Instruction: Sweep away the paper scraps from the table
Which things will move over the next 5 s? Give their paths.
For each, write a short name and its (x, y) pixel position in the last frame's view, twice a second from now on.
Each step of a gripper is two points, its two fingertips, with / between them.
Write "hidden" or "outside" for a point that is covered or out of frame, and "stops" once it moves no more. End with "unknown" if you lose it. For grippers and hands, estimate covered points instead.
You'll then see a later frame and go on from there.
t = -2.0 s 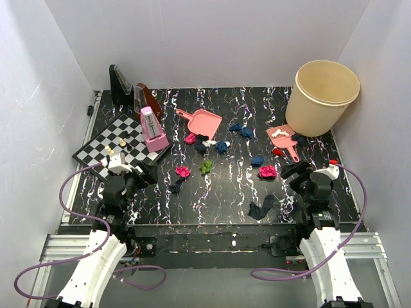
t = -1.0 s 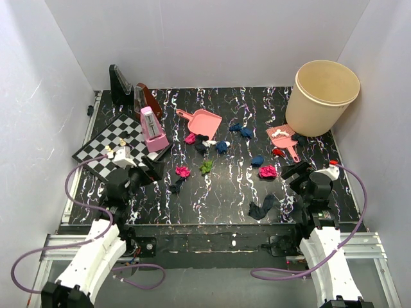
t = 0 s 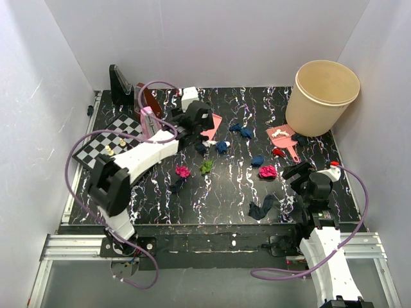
pink dustpan: (202, 123) (202, 123) (202, 123) (207, 126) (214, 124) (205, 133) (176, 166) (180, 177) (219, 174) (262, 181) (283, 189)
robot's left gripper: (185, 123)/(206, 119) (181, 120)/(194, 117) (184, 122)/(195, 119) (190, 127)/(191, 127) (196, 127)/(197, 127) (195, 117)/(197, 117) (153, 160)/(155, 160) (157, 176)/(158, 176) (193, 168)/(195, 168) (247, 175)/(248, 175) (266, 178)/(267, 179)
robot's right gripper: (286, 168)/(300, 180) (286, 168)/(300, 181) (286, 168)/(300, 181) (286, 168)/(300, 181) (286, 168)/(300, 181) (286, 169)/(299, 182) (286, 169)/(299, 181) (286, 168)/(300, 181) (286, 168)/(300, 181) (301, 154)/(316, 170) (301, 154)/(317, 169)

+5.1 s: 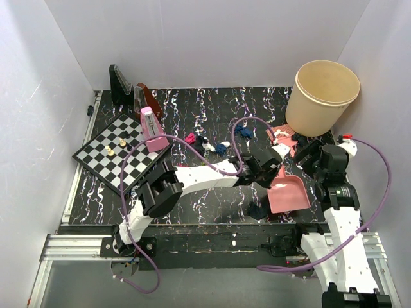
pink dustpan: (287, 191) (274, 176) (269, 175) (266, 175) (266, 175) (266, 175) (266, 175) (266, 175) (264, 177) stops
pink hand brush: (283, 139) (283, 139) (283, 139) (283, 140) (283, 143) (282, 146) (282, 147) (283, 145) (279, 139) (253, 141) (216, 154)
twisted white paper scrap: (280, 133) (280, 133) (280, 133) (280, 134) (280, 136) (280, 140) (281, 139) (282, 137) (278, 131) (251, 133) (216, 146)
long black paper scrap: (260, 209) (259, 209) (258, 209) (258, 209) (258, 209) (258, 209) (258, 209) (257, 210) (253, 212) stops
large magenta paper scrap: hidden (267, 162) (261, 161) (257, 160) stops
small dark paper scrap: (299, 139) hidden hidden hidden hidden hidden hidden (303, 154) (295, 159) (295, 160) hidden
robot's left gripper: (270, 179)/(271, 180) (254, 170)/(255, 171) (236, 164)/(251, 171) (222, 144)/(240, 152) (201, 154)/(218, 162) (199, 152)/(217, 159) (198, 152)/(215, 158) (197, 150)/(214, 157) (196, 150)/(213, 156) (191, 148)/(209, 154) (181, 147)/(200, 151)
robot's right gripper: (297, 153)/(314, 166) (290, 148)/(306, 161) (285, 151)/(301, 161) (283, 146)/(297, 152) (285, 151)/(294, 155) (281, 150)/(298, 157) (282, 162)/(296, 167) (285, 160)/(287, 160) (281, 155)/(284, 155) (257, 154)/(260, 154) (222, 168)/(224, 169)

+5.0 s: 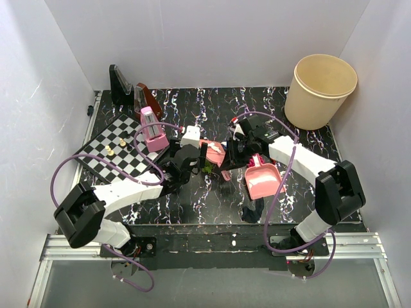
pink hand brush: (215, 155) (211, 155) (209, 155) (204, 151) (203, 149) (217, 154) (222, 153) (230, 145) (233, 135) stops
twisted white paper scrap: (215, 147) hidden hidden hidden (218, 160) hidden hidden hidden (218, 160) stops
robot's left gripper: (181, 148)/(200, 151) (174, 153)/(197, 154) (188, 160)/(208, 156) (206, 153)/(207, 153) (195, 151)/(196, 151) (208, 155)/(209, 155) (210, 156)/(211, 156) (203, 158)/(208, 154) (211, 154)/(214, 153) (210, 149)/(211, 148) (210, 149)/(211, 148)
robot's right gripper: (221, 169)/(223, 169) (213, 170)/(215, 170) (213, 173)/(215, 173) (210, 172)/(222, 173) (226, 167)/(239, 167) (225, 164)/(230, 163) (226, 163)/(226, 163) (233, 156)/(233, 156) (232, 147)/(232, 147) stops

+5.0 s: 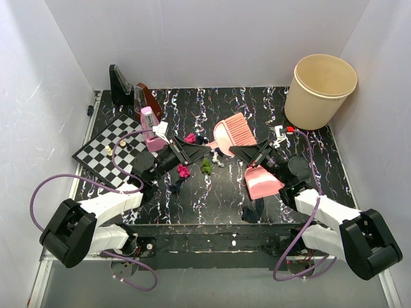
pink dustpan: (263, 178) (263, 178) (263, 178) (263, 178) (263, 178) (259, 177) (256, 167) (245, 170) (240, 173) (237, 175) (236, 175)
pink hand brush: (231, 136) (227, 138) (191, 131) (176, 149) (170, 151) (169, 151) (168, 150) (167, 149) stops
robot's left gripper: (210, 149)/(211, 148) (206, 149)/(206, 149) (175, 145)/(176, 144) (163, 160)/(165, 160) (159, 162)/(161, 161) (158, 162)/(160, 161) (158, 161)/(159, 160) (156, 160)/(158, 160) stops
robot's right gripper: (231, 147)/(231, 147) (233, 149)/(235, 149) (249, 148)/(265, 150) (249, 152)/(263, 153) (249, 155)/(261, 155) (253, 155)/(259, 155) (259, 145)/(263, 146) (264, 149)/(266, 152) (259, 141)/(270, 156) (257, 157)/(270, 161) (248, 174)/(256, 174)

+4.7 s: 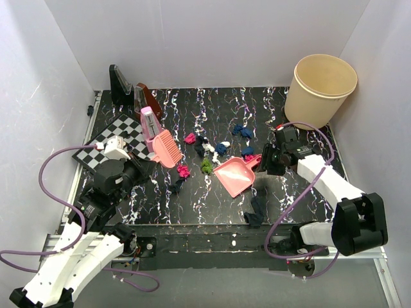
pink dustpan: (236, 175) (236, 175) (237, 173) (238, 168) (232, 164) (232, 170) (232, 173) (232, 173) (231, 173) (229, 164) (226, 152)
robot's right gripper: (257, 170)/(266, 172) (246, 172)/(254, 171) (251, 171)/(252, 171) (251, 167)/(251, 167) (244, 170)/(244, 170) (230, 166)/(245, 166) (240, 177)/(249, 163) (248, 184)/(254, 169) (248, 185)/(253, 173) (250, 178)/(251, 176) (243, 164)/(245, 162)

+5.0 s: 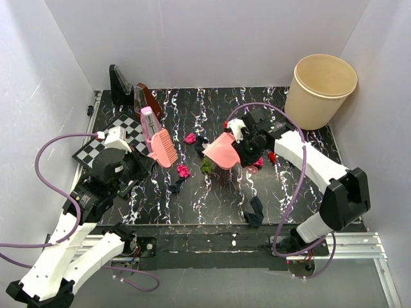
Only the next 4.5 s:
pink dustpan: (226, 152) (229, 160) (230, 159) (232, 159) (232, 159) (231, 158) (231, 158) (230, 156) (230, 148) (247, 141)
pink hand brush: (162, 149) (162, 148) (162, 148) (162, 148) (163, 148) (164, 147) (163, 147) (162, 152) (159, 164) (198, 187)
robot's left gripper: (151, 159)/(153, 158) (151, 159)/(153, 158) (150, 160)/(152, 159) (150, 159)/(152, 159) (152, 159)/(154, 158) (153, 158)/(155, 158) (153, 158)/(154, 158) (152, 160)/(153, 159) (149, 170)/(151, 170) (180, 183)/(181, 183)
robot's right gripper: (242, 165)/(244, 163) (239, 171)/(242, 170) (234, 174)/(248, 172) (236, 169)/(255, 166) (234, 177)/(249, 174) (232, 175)/(243, 172) (232, 173)/(241, 171) (234, 173)/(240, 172) (234, 167)/(240, 166) (249, 156)/(254, 155)

